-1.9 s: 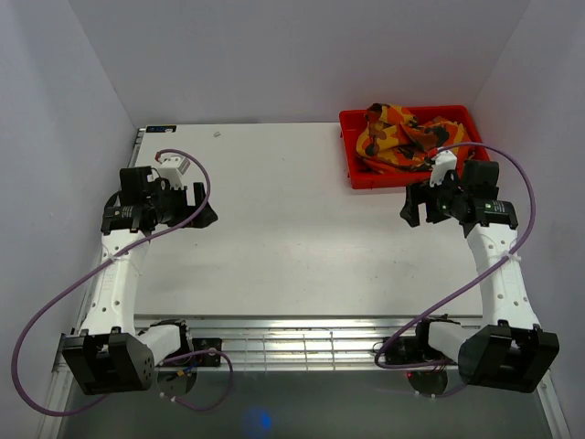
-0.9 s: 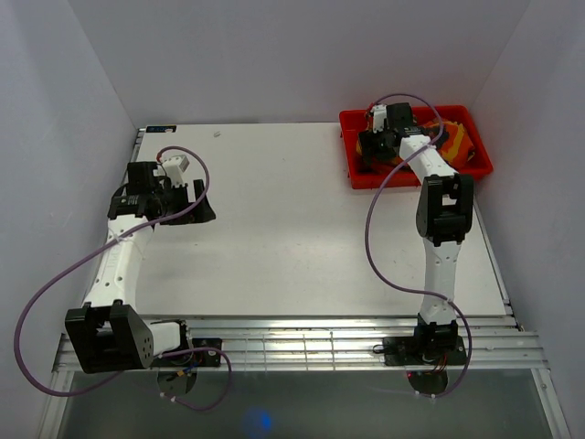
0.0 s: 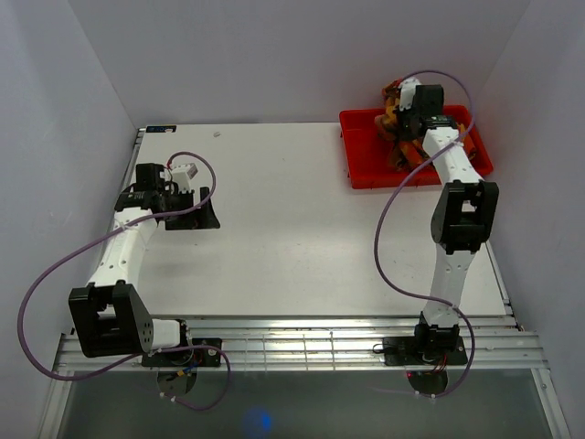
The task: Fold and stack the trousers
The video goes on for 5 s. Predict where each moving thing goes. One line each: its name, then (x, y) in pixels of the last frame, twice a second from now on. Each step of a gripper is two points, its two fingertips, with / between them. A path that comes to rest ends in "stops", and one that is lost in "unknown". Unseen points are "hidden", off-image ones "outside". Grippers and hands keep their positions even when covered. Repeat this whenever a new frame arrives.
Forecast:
orange camouflage trousers: (422, 134) (445, 94) (383, 168) (354, 210) (353, 190) (293, 213) (273, 237) (272, 238) (283, 224) (294, 209) (303, 195)
robot's left gripper: (194, 226)/(218, 225) (180, 198)/(205, 194) (173, 193)/(197, 188) (175, 204)/(199, 199) (171, 202)/(196, 197) (180, 187)/(201, 184) (193, 196)/(210, 199) (202, 210)/(220, 219) (202, 195)/(202, 195) (146, 152)/(146, 152) (144, 142)/(144, 142)
robot's right gripper: (403, 133)/(405, 132) (468, 62)/(471, 61) (405, 136)/(407, 135) (364, 174)/(366, 173) (363, 149)/(365, 148) (283, 201)/(295, 180) (330, 179)/(349, 161) (317, 223)/(332, 204) (339, 194)/(339, 194) (397, 168)/(397, 168) (428, 145)/(428, 145)

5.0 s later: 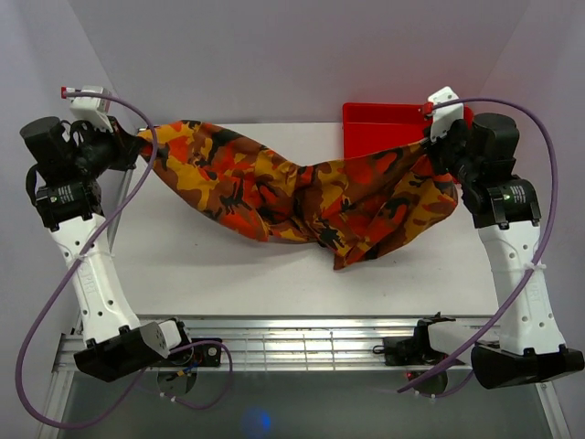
orange camouflage trousers: (303, 194) (261, 178) (283, 213) (308, 233) (317, 240) (317, 236) (318, 225) (318, 214) (324, 218) (320, 206) (320, 206)
robot's left gripper: (141, 139)/(141, 139) (121, 93)/(121, 93) (291, 123)/(291, 123) (305, 140)/(320, 154) (212, 194)/(230, 200) (244, 198)/(259, 200) (229, 192)/(229, 192) (191, 171)/(191, 171) (183, 192)/(183, 192) (182, 155)/(199, 150) (156, 210)/(170, 206)
robot's right gripper: (429, 143)/(429, 143) (382, 142)/(382, 142) (371, 219)/(371, 219) (396, 222)/(411, 218) (360, 252)/(375, 235) (375, 259)/(379, 254) (396, 220)/(396, 220) (435, 211)/(435, 211) (454, 216)/(454, 216) (443, 199)/(443, 199) (439, 205)/(439, 205)

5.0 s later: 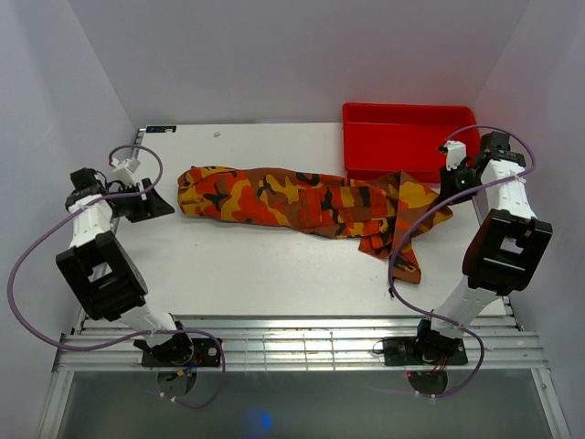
orange camouflage trousers: (320, 206) (318, 208) (306, 210) (294, 213) (287, 220) (282, 224) (277, 228) (280, 227) (282, 227) (283, 226) (288, 225)
robot's left gripper: (161, 212)/(175, 209) (185, 210)/(197, 210) (190, 178)/(190, 178) (175, 199)/(175, 199) (152, 235)/(153, 235) (140, 227)/(148, 224) (144, 229)/(151, 226) (148, 231)/(155, 228) (150, 232)/(158, 229) (153, 235)/(158, 232) (153, 237)/(157, 235)
robot's right gripper: (439, 204)/(439, 204) (433, 215)/(433, 215) (441, 186)/(441, 186) (418, 239)/(418, 239) (418, 271)/(429, 245) (414, 243)/(428, 231) (411, 254)/(411, 254) (440, 158)/(455, 149) (381, 245)/(396, 238) (395, 238)/(395, 238) (477, 243)/(477, 243)

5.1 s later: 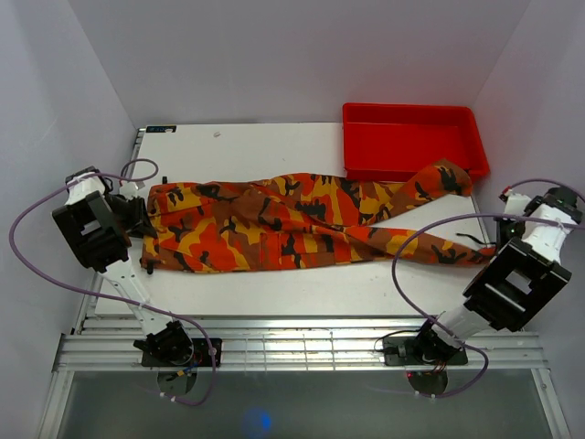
orange camouflage trousers: (290, 225) (290, 228) (288, 228) (290, 227) (286, 227) (283, 227) (277, 226) stops
robot's left gripper: (153, 238)/(157, 236) (149, 240)/(156, 237) (149, 240)/(156, 237) (149, 240)/(156, 237) (149, 240)/(156, 237) (132, 229)/(132, 229) (118, 221)/(132, 219) (149, 207)/(162, 206) (157, 219)/(169, 217) (160, 229)/(172, 228) (170, 244)/(181, 242)
robot's right gripper: (493, 257)/(493, 257) (478, 259)/(495, 260) (464, 286)/(481, 261) (463, 259)/(463, 259) (430, 242)/(436, 239) (456, 220)/(469, 210) (440, 258)/(447, 244) (414, 278)/(419, 258) (419, 241)/(419, 241) (404, 256)/(407, 244) (377, 267)/(384, 252)

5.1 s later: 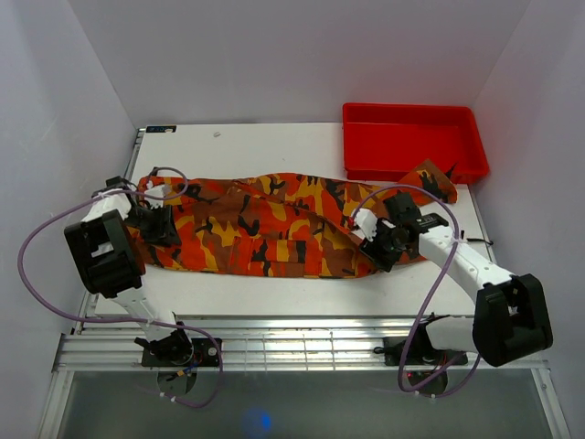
orange camouflage trousers: (277, 226) (278, 225) (282, 221) (283, 220) (284, 223) (286, 225) (287, 228) (287, 234) (287, 236) (284, 251) (282, 257)
robot's left gripper: (171, 245)/(181, 243) (168, 253)/(170, 253) (160, 253)/(160, 253) (160, 253)/(160, 253) (151, 255)/(158, 253) (138, 237)/(149, 236) (148, 260)/(159, 257) (147, 281)/(155, 281) (144, 220)/(153, 220) (151, 277)/(159, 276) (111, 219)/(125, 220)
robot's right gripper: (374, 266)/(382, 251) (394, 251)/(400, 241) (428, 223)/(431, 219) (440, 224)/(444, 218) (479, 207)/(496, 189) (436, 213)/(445, 205) (437, 279)/(444, 271) (452, 269)/(461, 259) (418, 208)/(427, 200) (421, 268)/(427, 260) (426, 224)/(437, 210)

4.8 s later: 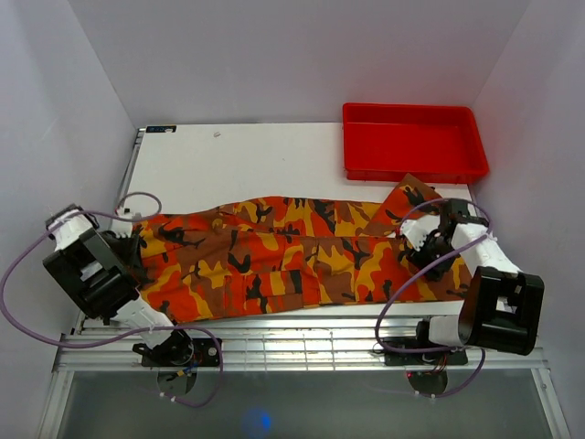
robot's left gripper: (136, 275)/(146, 275) (123, 190)/(136, 189) (143, 227)/(156, 228) (145, 223)/(145, 223) (146, 224)/(146, 224) (148, 234)/(148, 234) (130, 196)/(143, 198) (155, 240)/(167, 240) (160, 267)/(167, 268) stops
robot's right gripper: (428, 278)/(435, 267) (407, 182)/(419, 172) (394, 227)/(402, 217) (400, 227)/(406, 217) (411, 231)/(417, 222) (419, 229)/(425, 221) (410, 192)/(425, 184) (379, 206)/(387, 204) (401, 232)/(403, 231) (395, 182)/(404, 182) (390, 195)/(400, 197)

